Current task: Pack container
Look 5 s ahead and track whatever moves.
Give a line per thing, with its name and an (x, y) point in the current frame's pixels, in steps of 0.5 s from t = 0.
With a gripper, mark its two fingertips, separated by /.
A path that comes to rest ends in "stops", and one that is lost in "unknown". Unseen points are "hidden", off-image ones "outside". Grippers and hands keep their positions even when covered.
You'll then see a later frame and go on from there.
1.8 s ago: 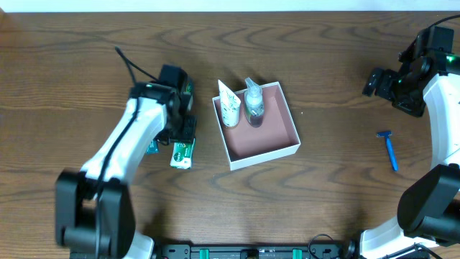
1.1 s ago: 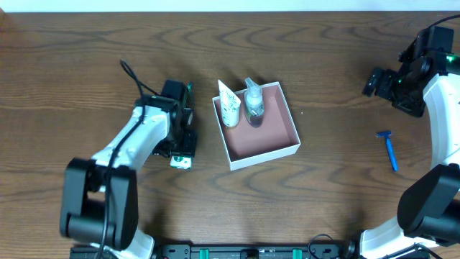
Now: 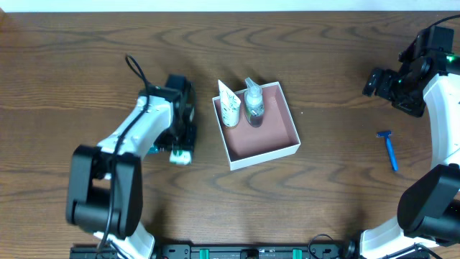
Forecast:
green and white soap box: (182, 149) (181, 121) (226, 122) (272, 130) (276, 132) (279, 133) (279, 135) (277, 138) (277, 142) stops
robot's left gripper: (177, 144)/(192, 146) (167, 108)/(185, 111) (233, 123)/(248, 135) (268, 124)/(279, 137) (274, 121)/(281, 136) (278, 120)/(284, 134) (277, 123)/(283, 137) (272, 131)/(277, 145) (274, 134)/(279, 148) (273, 135)/(278, 149) (271, 138)/(276, 151)

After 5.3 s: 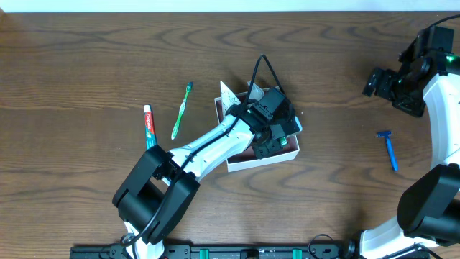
robot's left gripper: (271, 137)/(276, 152) (272, 133)/(279, 151) (276, 126)/(284, 146) (282, 102)/(293, 129) (197, 85)/(227, 120) (132, 85)/(170, 90) (134, 111)/(167, 109) (119, 118)/(152, 111) (123, 124)/(155, 118) (125, 125)/(156, 120) (131, 127)/(158, 122)

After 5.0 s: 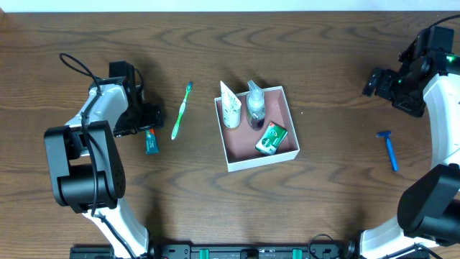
red and teal toothpaste tube: (150, 129) (144, 126) (135, 116) (171, 109) (224, 111) (240, 122) (256, 132) (252, 138) (251, 141) stops
robot's left gripper: (131, 127)/(158, 122) (144, 124)/(146, 124) (133, 103)/(135, 103) (159, 91)/(161, 91) (233, 107)/(235, 107) (268, 119)/(270, 121) (268, 123)/(269, 125) (264, 130)/(265, 131) (262, 138)/(262, 139) (261, 137)/(262, 142) (266, 141)/(267, 146)

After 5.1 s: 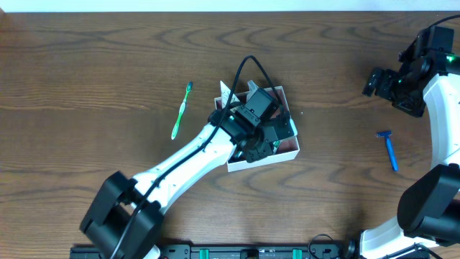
green toothbrush: (182, 110) (182, 110) (182, 110) (182, 110) (182, 110) (182, 110) (182, 110) (182, 110) (182, 109) (160, 92) (215, 91)
robot's left gripper: (268, 142)/(270, 147) (247, 119)/(249, 125) (173, 90)/(179, 94) (167, 105)/(175, 108) (171, 106)/(181, 110) (173, 109)/(183, 112) (174, 109)/(184, 112) (176, 112)/(185, 115) (180, 112)/(181, 112) (136, 73)/(137, 73) (185, 78)/(186, 79)

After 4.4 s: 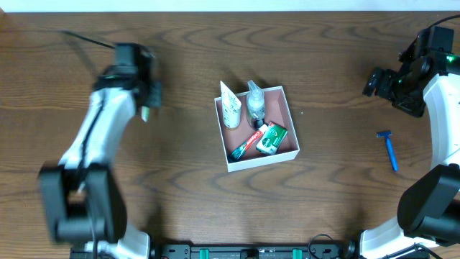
green toothbrush: (149, 92) (204, 91) (260, 89) hidden hidden (279, 144) hidden hidden hidden hidden hidden
robot's left gripper: (146, 88)/(146, 88) (175, 69)/(176, 69) (256, 101)/(257, 101) (288, 121)/(289, 122) (280, 126)/(282, 127) (281, 125)/(282, 125) (287, 123)/(307, 139) (293, 128)/(308, 151) (300, 126)/(310, 150) (302, 127)/(311, 149) (302, 129)/(310, 148)

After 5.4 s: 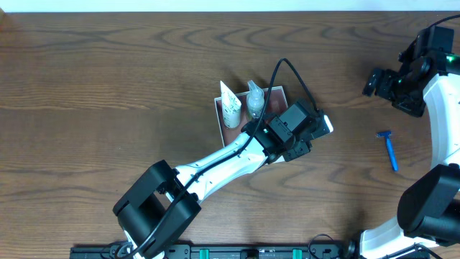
robot's left gripper: (304, 133)/(309, 146) (307, 137)/(308, 140) (307, 135)/(308, 137) (308, 123)/(309, 125) (293, 136)/(294, 138) (289, 140)/(290, 142) (287, 142)/(288, 144) (286, 140)/(289, 146) (287, 137)/(291, 147) (286, 106)/(308, 143) (158, 88)/(208, 106)

